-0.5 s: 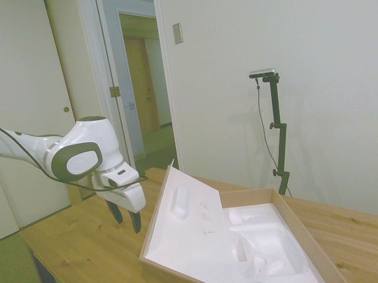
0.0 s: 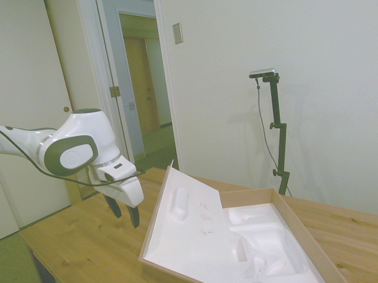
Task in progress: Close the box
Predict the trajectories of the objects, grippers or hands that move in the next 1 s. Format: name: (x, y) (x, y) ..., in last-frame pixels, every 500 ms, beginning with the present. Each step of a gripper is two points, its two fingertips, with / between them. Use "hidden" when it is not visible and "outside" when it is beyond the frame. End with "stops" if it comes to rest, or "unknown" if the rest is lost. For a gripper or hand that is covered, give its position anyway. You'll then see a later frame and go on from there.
cardboard box lid with white lining: (189, 229) (189, 229) (211, 213)
gripper: (136, 225)/(120, 216) (141, 207)/(125, 195) (193, 193)/(177, 172)

